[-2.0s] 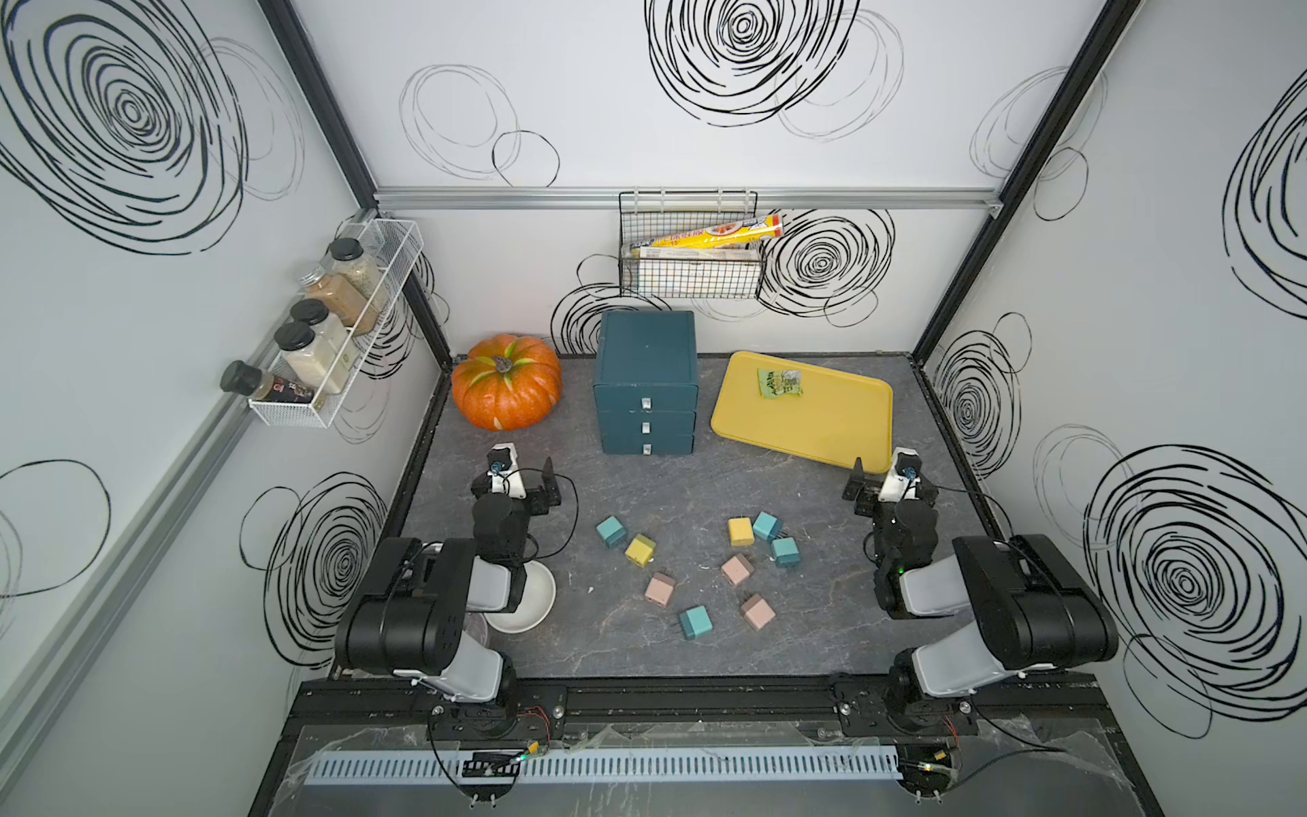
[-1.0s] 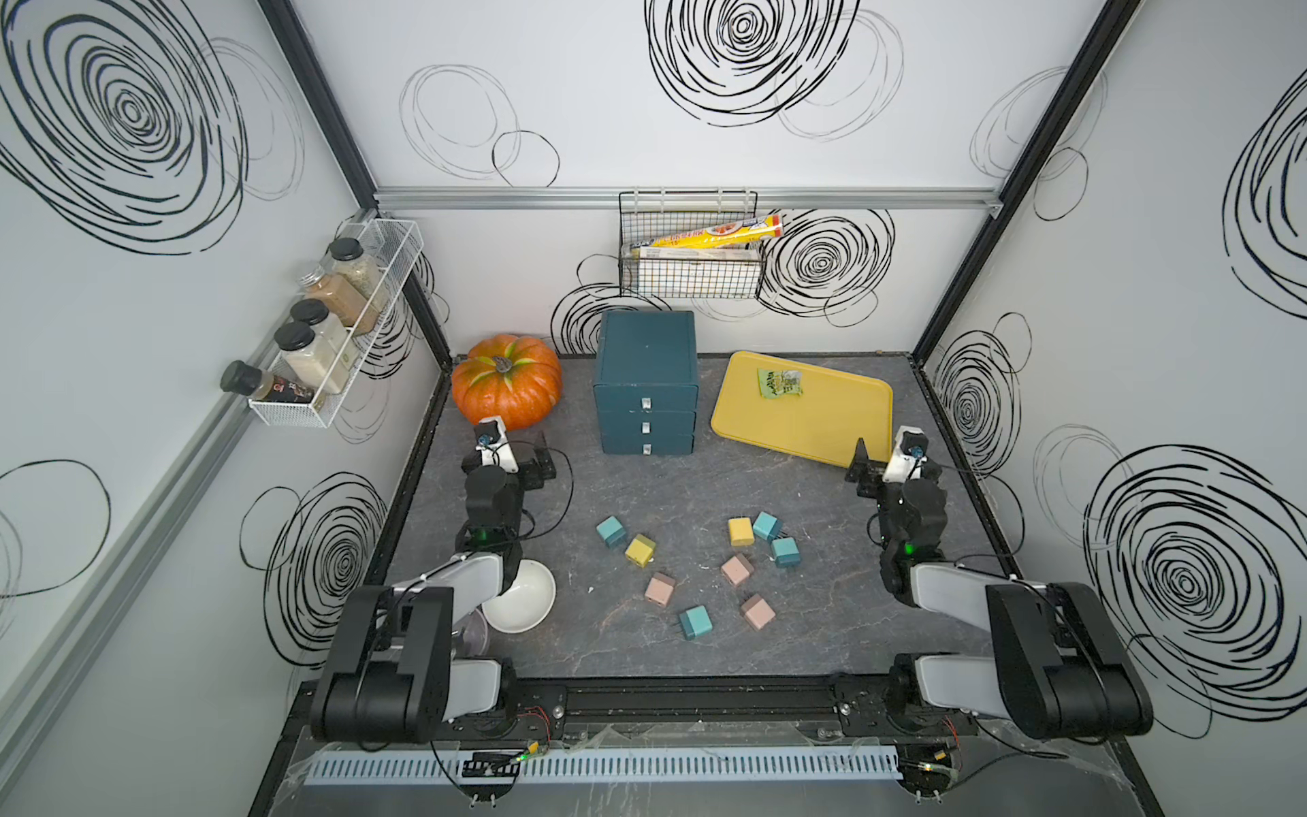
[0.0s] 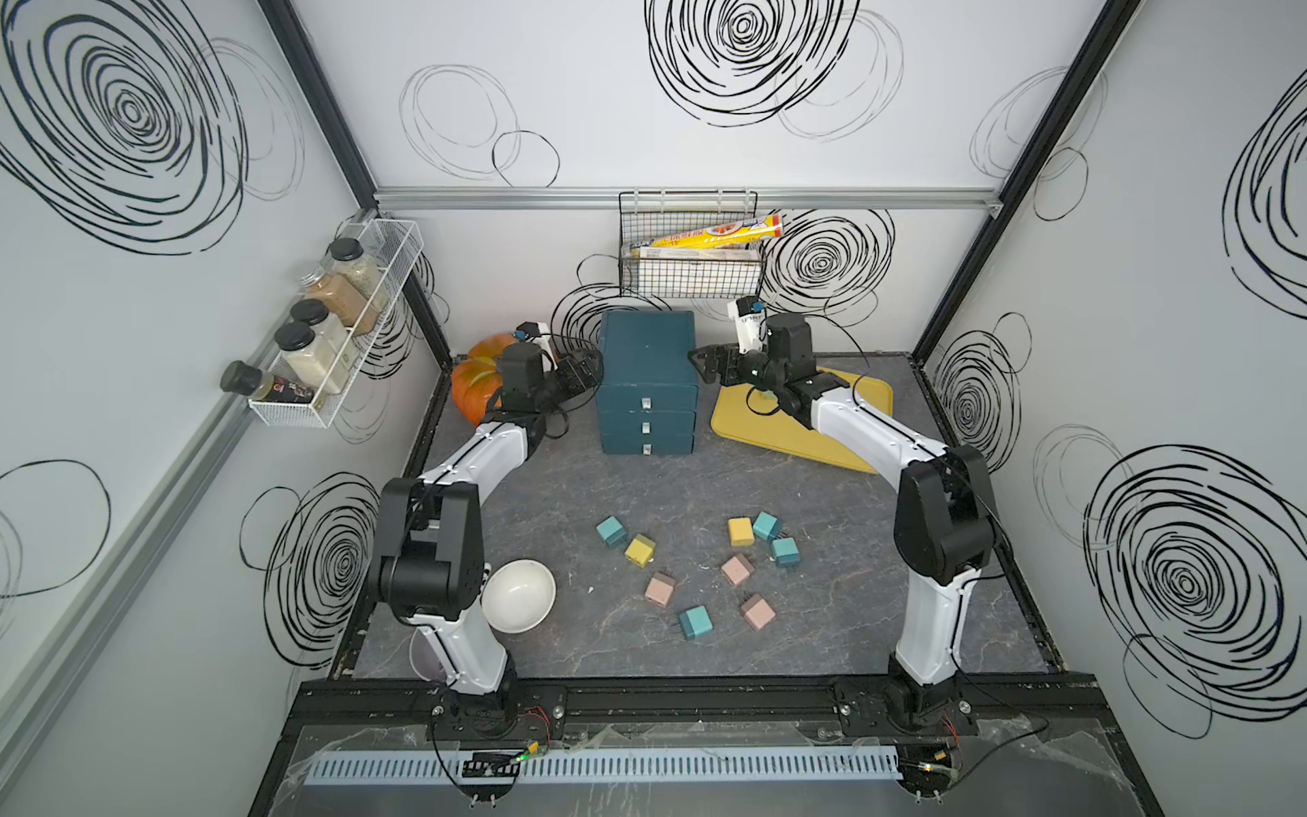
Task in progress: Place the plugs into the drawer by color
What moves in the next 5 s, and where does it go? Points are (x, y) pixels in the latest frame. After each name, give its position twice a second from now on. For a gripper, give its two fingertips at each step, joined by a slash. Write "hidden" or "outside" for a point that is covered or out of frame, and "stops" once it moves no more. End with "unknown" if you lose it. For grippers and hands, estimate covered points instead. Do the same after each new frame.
teal drawer cabinet: (645, 382) (645, 382) (661, 409) (669, 418) stops
teal drawer with white handle: (645, 370) (645, 370) (661, 397) (669, 406) (670, 406) (670, 406) (670, 406) (670, 406) (670, 406) (670, 436) (671, 461)
robot's left gripper: (572, 370)/(603, 355) (598, 366)/(616, 358) (609, 390)/(626, 384) (615, 407)/(638, 398) (602, 465)/(612, 450) (653, 482)/(657, 468) (665, 466)/(669, 452) (672, 461)/(675, 452) (675, 448)/(675, 446) (672, 478)/(672, 476) (675, 505)/(675, 504)
robot's right gripper: (691, 352)/(722, 349) (670, 364)/(694, 360) (685, 397)/(710, 393) (695, 412)/(722, 407) (692, 403)/(721, 396) stops

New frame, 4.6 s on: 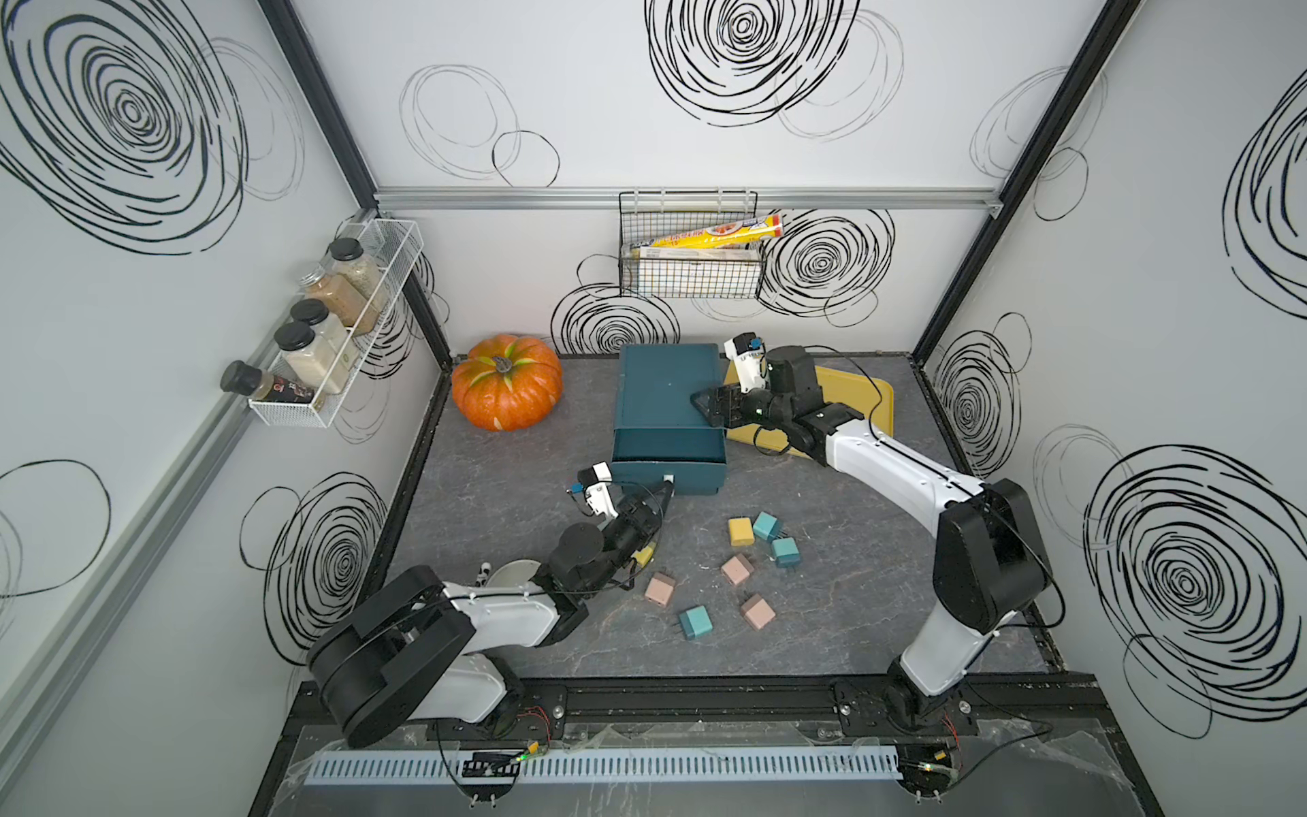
pink plug: (758, 611) (758, 611) (758, 611) (758, 611) (758, 611) (758, 611) hidden hidden hidden (737, 572) (680, 461)
robot's left gripper: (669, 485)/(670, 484) (674, 506)/(675, 505) (668, 509)/(674, 502) (646, 510)/(670, 499) (636, 513)/(674, 522) (633, 519)/(671, 534) (635, 521)/(673, 537) (635, 521)/(673, 537) (632, 520)/(670, 535) (642, 524)/(675, 544) (624, 520)/(660, 534)
robot's right gripper: (691, 400)/(720, 393) (691, 399)/(720, 394) (688, 399)/(720, 394) (692, 399)/(729, 394) (762, 448)/(799, 443) (752, 589)/(784, 580) (742, 618)/(775, 602) (743, 616)/(769, 604) (747, 616)/(768, 608) (722, 576)/(738, 565) (665, 457)/(686, 450)

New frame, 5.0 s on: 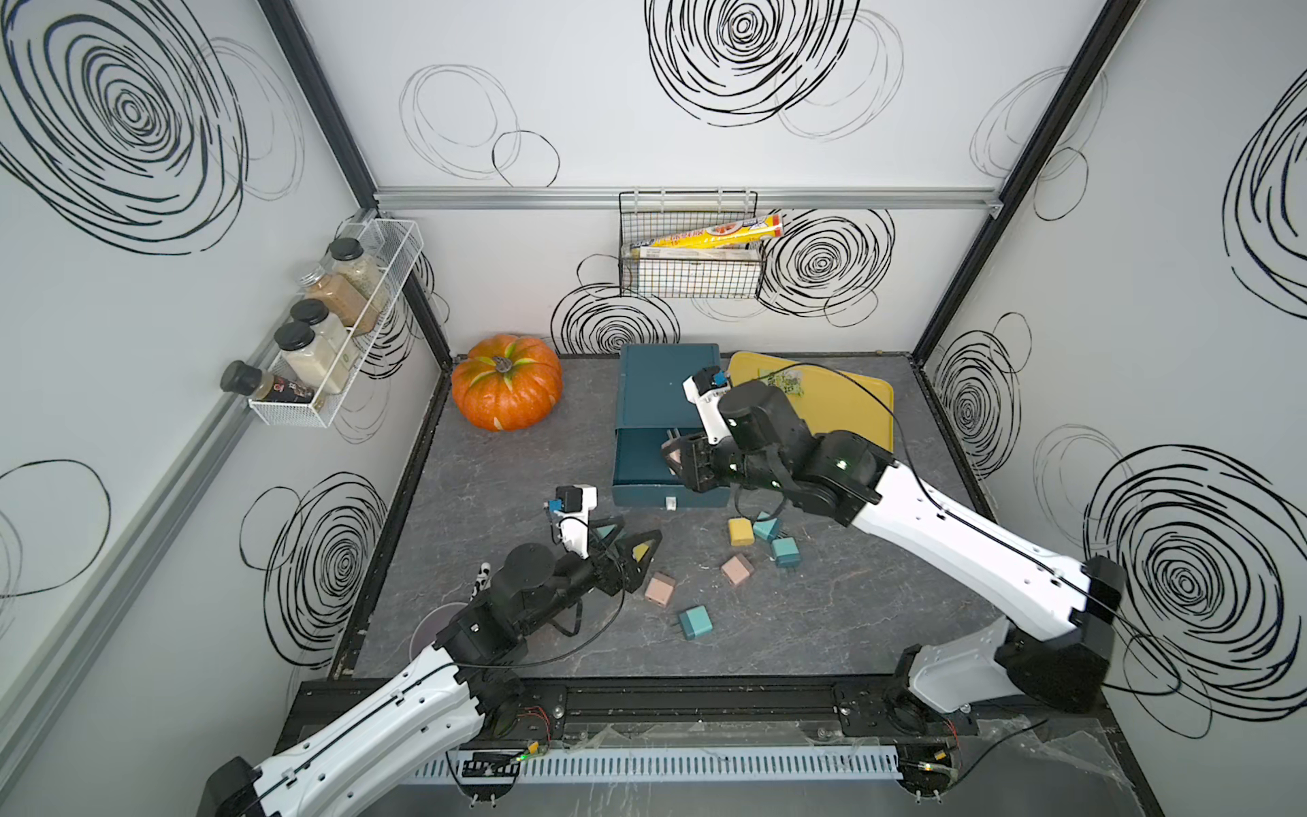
robot's left gripper: (623, 521)/(660, 534) (624, 526)/(663, 537) (622, 526)/(662, 536) (620, 525)/(660, 534) (619, 526)/(659, 534) (618, 523)/(658, 531) (617, 522)/(658, 531) (630, 539)/(666, 550) (638, 566)/(671, 579) stops
robot's right gripper: (665, 453)/(687, 447) (674, 456)/(698, 449) (684, 462)/(706, 454) (685, 462)/(708, 455) (677, 463)/(708, 453) (672, 461)/(704, 450) (687, 440)/(719, 429) (729, 524)/(753, 500) (747, 525)/(770, 507) stops

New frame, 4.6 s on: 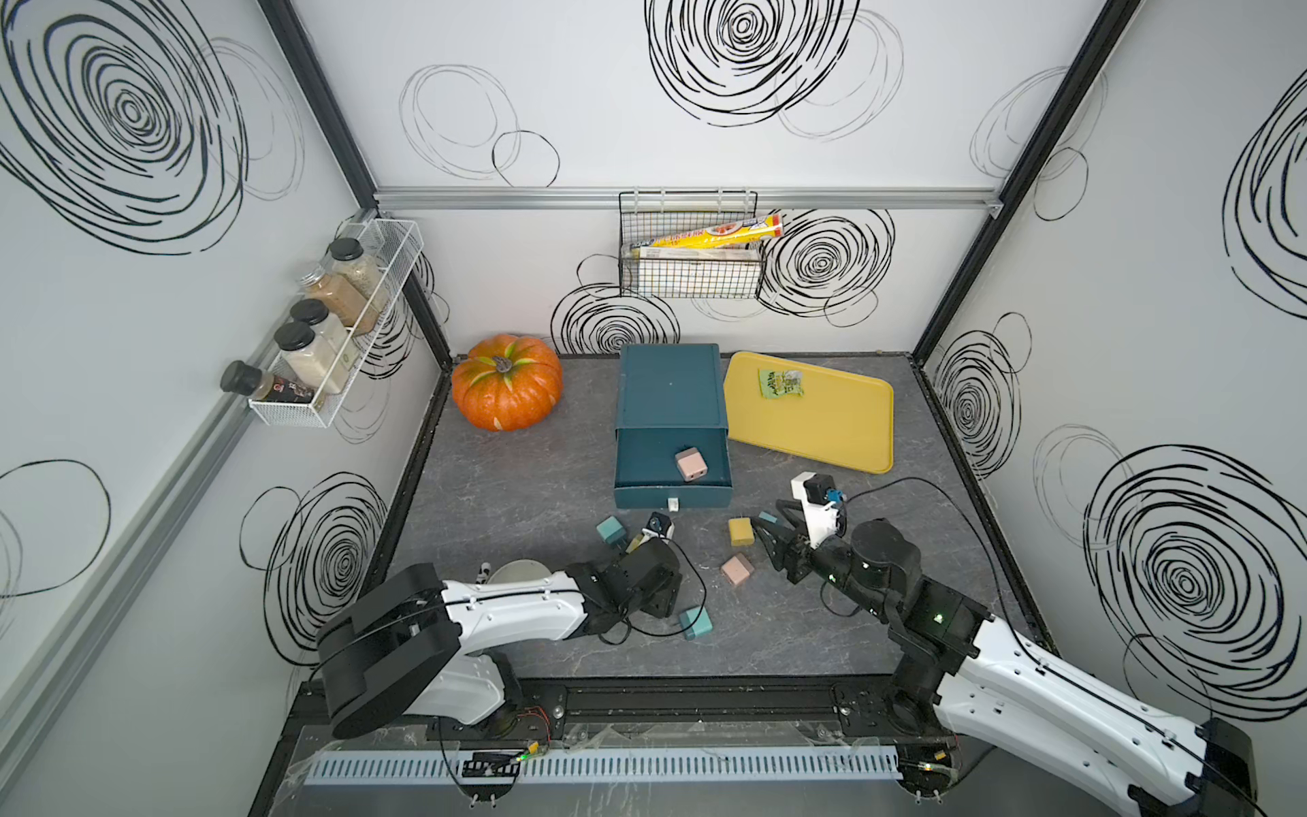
robot's left gripper: (644, 568)/(676, 582) (640, 572)/(675, 588) (650, 579)/(674, 590) (661, 564)/(684, 574) (681, 521)/(705, 531) (632, 446)/(660, 447) (638, 453)/(666, 456) (640, 460)/(666, 465) (642, 460)/(667, 465) (643, 461)/(668, 466) (642, 449)/(678, 455)
robot's right gripper: (751, 520)/(776, 504) (752, 518)/(777, 503) (753, 518)/(778, 502) (754, 519)/(779, 503) (731, 556)/(745, 526) (751, 526)/(773, 505) stops

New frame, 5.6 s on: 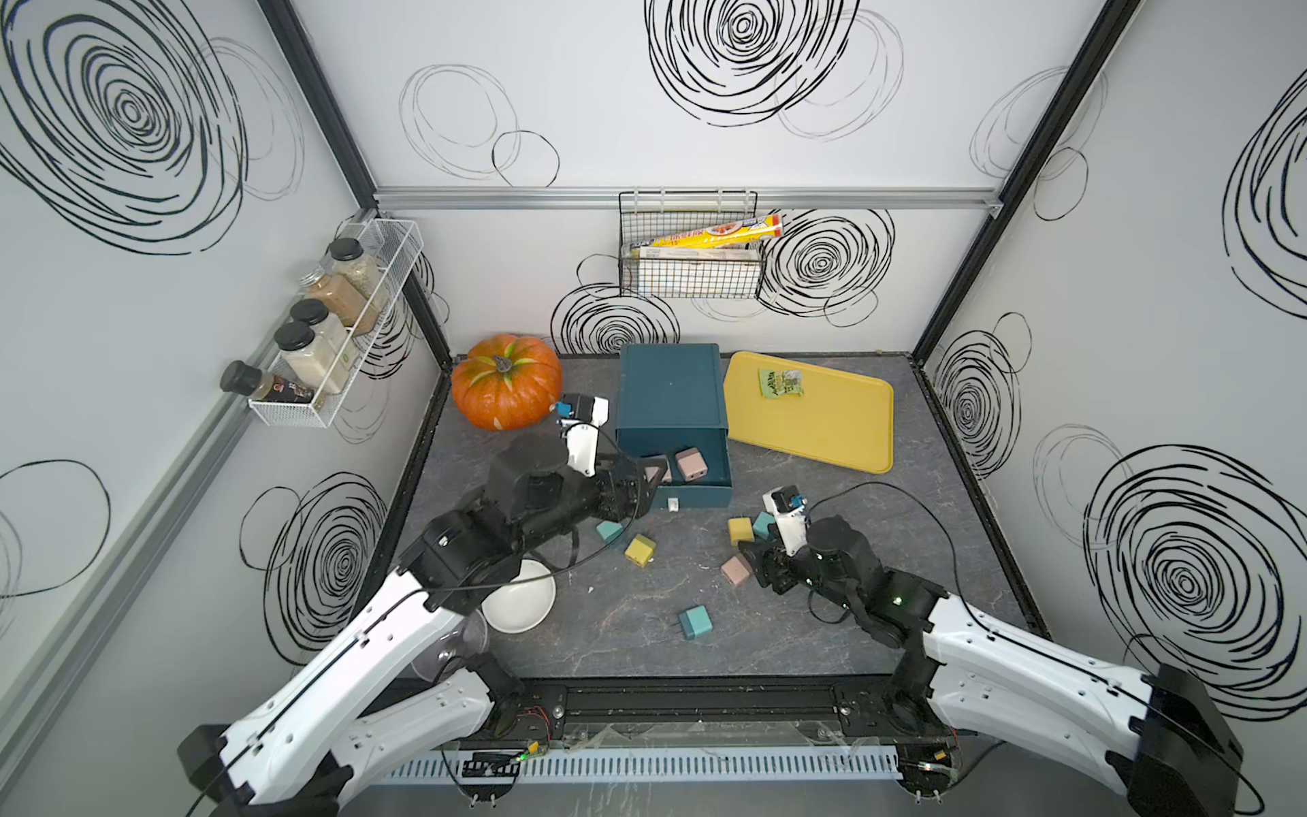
pink plug: (737, 570) (733, 570) (731, 570) (730, 571) (731, 571) (724, 548) (702, 509) (673, 459) stops
robot's left gripper: (621, 458)/(666, 464) (618, 503)/(652, 516) (626, 525)/(658, 538) (627, 533)/(658, 546) stops
robot's right gripper: (739, 546)/(768, 529) (732, 577)/(758, 561) (718, 579)/(743, 562) (719, 579)/(739, 564) (724, 583)/(744, 569) (722, 581)/(740, 565) (690, 509)/(708, 492) (665, 473)/(684, 458) (658, 462)/(676, 446) (659, 455)/(678, 438) (682, 456)/(702, 439)

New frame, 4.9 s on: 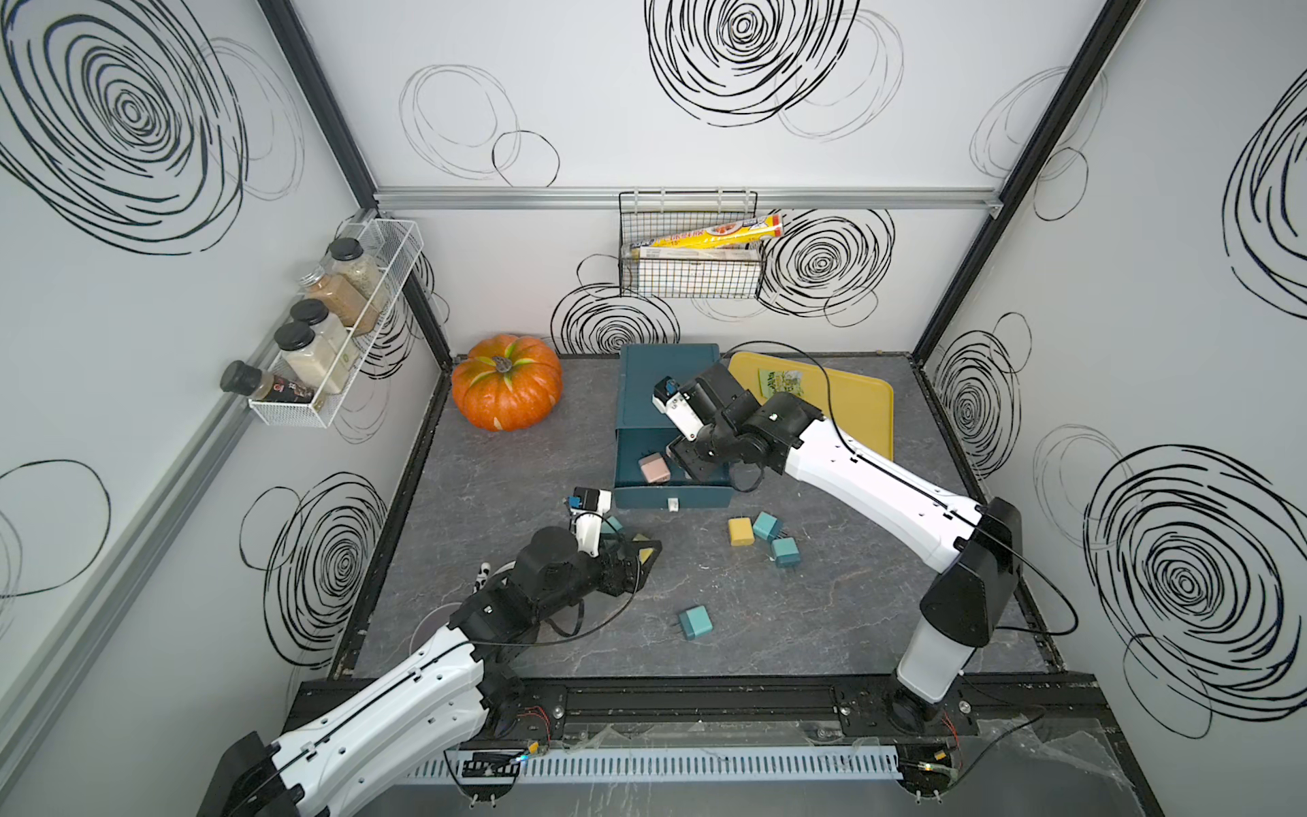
robot's left gripper: (623, 537)/(659, 545) (623, 532)/(661, 538) (624, 528)/(662, 534) (624, 529)/(662, 535) (623, 529)/(662, 535) (625, 523)/(665, 529) (625, 523)/(665, 530) (624, 522)/(665, 529) (605, 501)/(645, 504) (601, 408)/(638, 400) (616, 412)/(635, 408)
robot's right gripper: (677, 456)/(696, 439) (695, 456)/(715, 439) (669, 455)/(689, 439) (662, 461)/(681, 445) (651, 467)/(668, 450) (638, 462)/(656, 446) (655, 453)/(674, 437) (668, 466)/(693, 446) (677, 439)/(708, 417) (686, 532)/(701, 512) (673, 510)/(694, 491)

